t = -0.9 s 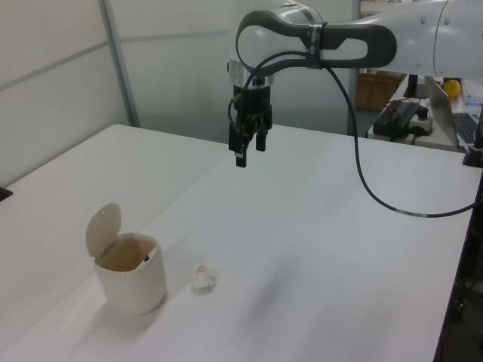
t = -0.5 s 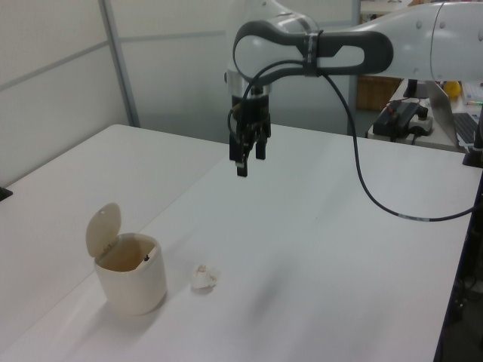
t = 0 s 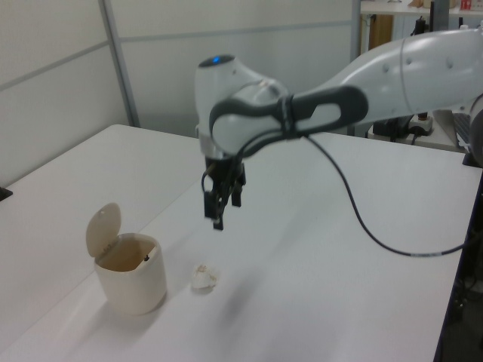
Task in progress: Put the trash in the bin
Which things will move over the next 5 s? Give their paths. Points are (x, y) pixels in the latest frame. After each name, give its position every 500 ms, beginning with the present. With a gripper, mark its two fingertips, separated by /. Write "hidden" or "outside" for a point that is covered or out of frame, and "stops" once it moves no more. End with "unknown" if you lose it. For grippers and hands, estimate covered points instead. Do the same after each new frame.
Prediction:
crumpled white paper: (204, 278) (204, 278) (204, 278) (204, 277) (202, 269) (197, 234) (180, 221) (153, 235) hidden hidden hidden
gripper: (236, 208)/(219, 229) (220, 239)/(202, 264) (215, 256)/(197, 283) (213, 266)/(201, 286) (209, 275)/(204, 282) (201, 230)/(197, 236) (185, 223)/(180, 228) (154, 236)/(148, 240) (148, 246)/(130, 257) (164, 221)/(132, 243) (233, 182)/(213, 208)

